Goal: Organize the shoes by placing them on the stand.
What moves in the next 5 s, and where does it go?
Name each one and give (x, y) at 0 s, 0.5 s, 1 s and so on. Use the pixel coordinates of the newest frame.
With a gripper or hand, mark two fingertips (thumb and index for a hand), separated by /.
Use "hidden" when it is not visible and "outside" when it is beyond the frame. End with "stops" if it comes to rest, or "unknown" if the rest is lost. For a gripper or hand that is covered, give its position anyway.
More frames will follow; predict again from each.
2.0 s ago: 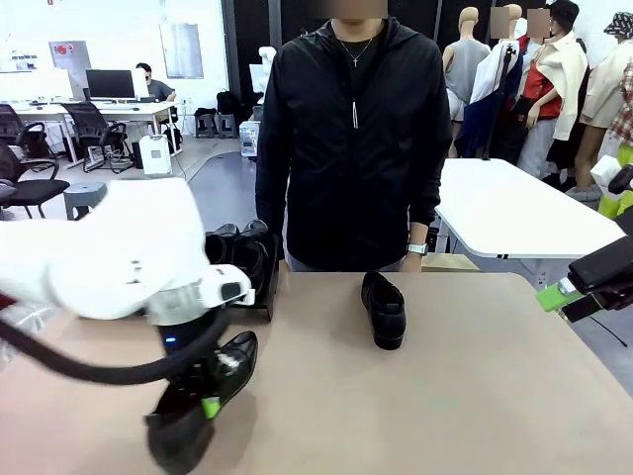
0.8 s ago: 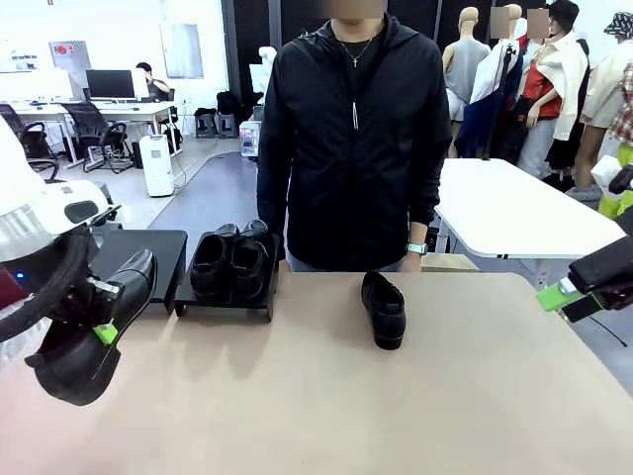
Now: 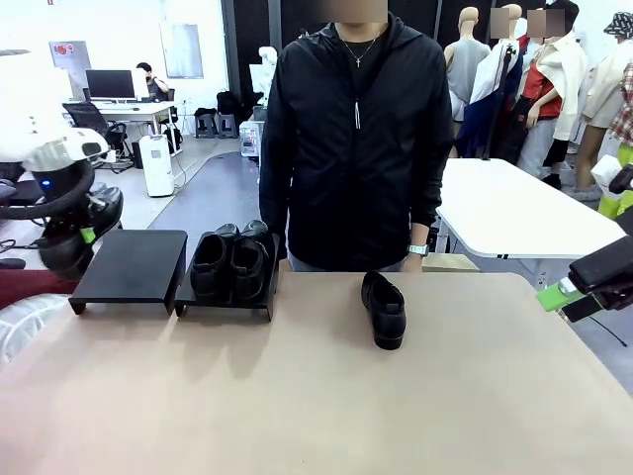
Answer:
black leather shoe: (80, 235) (100, 247) (108, 256) stops
robot's left gripper: (89, 239)/(88, 238) (114, 243)/(112, 243) (122, 258)/(117, 258) (131, 238)/(106, 236) (133, 247)/(87, 249) (82, 332)/(59, 334) (91, 334)/(67, 333) stops
robot's right gripper: (567, 317)/(542, 302) (567, 317)/(542, 302) (567, 317)/(542, 302) (567, 317)/(542, 302) (567, 317)/(542, 302) (567, 317)/(542, 302) (567, 317)/(542, 302) (567, 317)/(542, 302) (567, 317)/(542, 302) (477, 280)/(435, 277) (429, 256)/(388, 259)

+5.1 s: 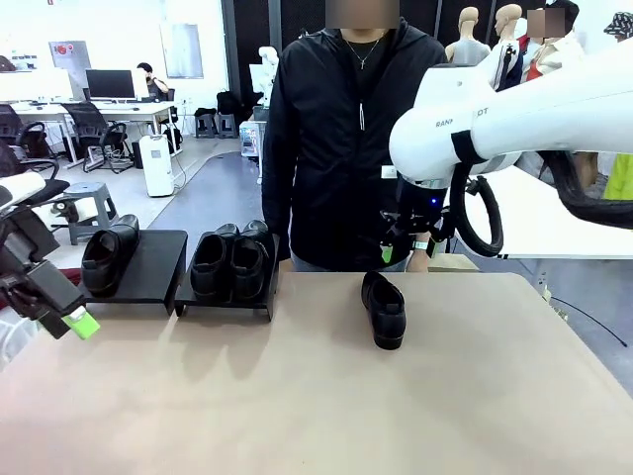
black leather shoe: (384, 310) (384, 310) (384, 310) (384, 310) (384, 310) (384, 310) (383, 295) (402, 284) (409, 309) (367, 349) (318, 371)
robot's right gripper: (430, 256)/(388, 258) (415, 272)/(375, 276) (392, 293)/(355, 293) (388, 304)/(350, 303) (382, 311)/(358, 311) (372, 309)/(368, 309) (375, 294)/(374, 294) (391, 292)/(390, 292) (395, 306)/(393, 306) (361, 338)/(359, 338) (264, 378)/(262, 378)

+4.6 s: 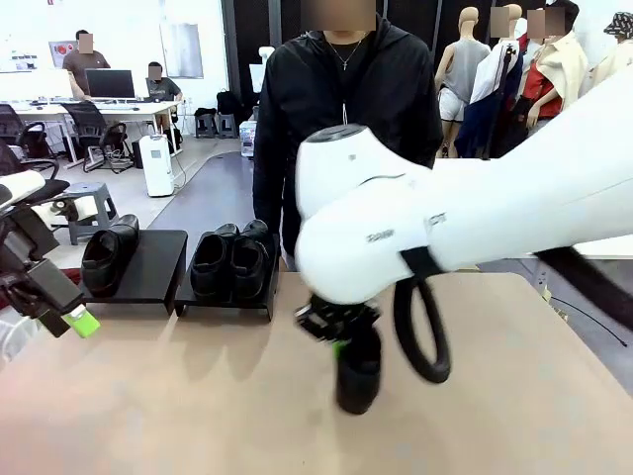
black leather shoe: (358, 357) (308, 374) (268, 388) stops
hand on the left: (288, 280)/(282, 294) (289, 281)/(283, 294) (290, 281)/(284, 295) (292, 281)/(286, 295) (293, 282)/(287, 296) (297, 282)/(291, 296) (300, 282)/(294, 296) stops
robot's left gripper: (90, 331)/(66, 331) (90, 331)/(66, 330) (90, 331)/(66, 330) (90, 331)/(66, 330) (90, 331)/(66, 330) (90, 331)/(66, 330) (90, 331)/(66, 330) (90, 331)/(66, 330) (174, 350)/(122, 350) (260, 368)/(198, 373) (266, 360)/(208, 367)
robot's right gripper: (339, 353)/(337, 353) (259, 377)/(257, 377) (255, 378)/(232, 377) (349, 335)/(295, 331) (535, 334)/(475, 311) (587, 319)/(540, 288) (581, 327)/(532, 296) stops

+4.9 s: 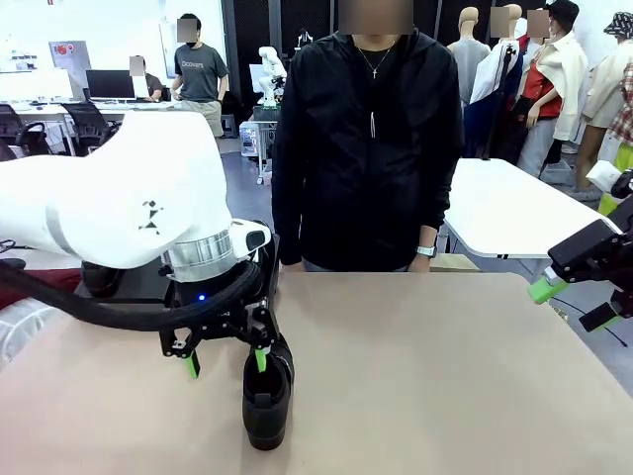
black leather shoe: (268, 388) (268, 388) (268, 388) (257, 395) (243, 403) (229, 411) (153, 359) (80, 307) (86, 300) (106, 242) (138, 226)
robot's left gripper: (262, 365)/(202, 371) (269, 378)/(217, 386) (264, 391)/(223, 398) (255, 393)/(238, 395) (249, 390)/(247, 390) (207, 407)/(205, 406) (114, 335)/(112, 334) (48, 309)/(46, 310) (53, 314)/(51, 314) (88, 232)/(85, 232) (119, 229)/(117, 229)

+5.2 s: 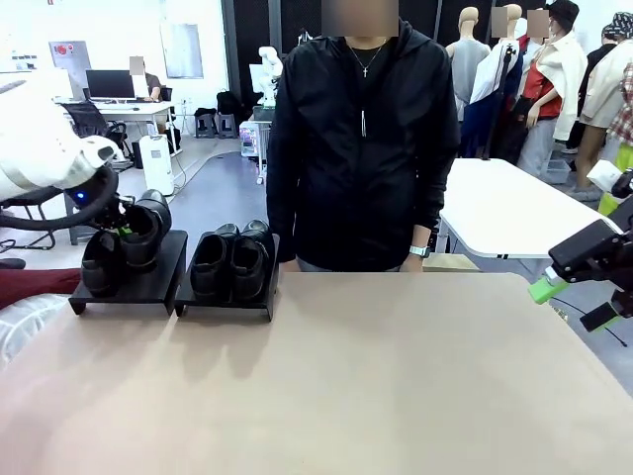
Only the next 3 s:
black leather shoe: (145, 230) (156, 242) (155, 247) (154, 252) stops
robot's left gripper: (128, 234)/(127, 235) (139, 246)/(138, 246) (143, 240)/(127, 243) (132, 227)/(94, 233) (67, 287)/(25, 298) (61, 296)/(23, 306) (62, 294)/(23, 304)

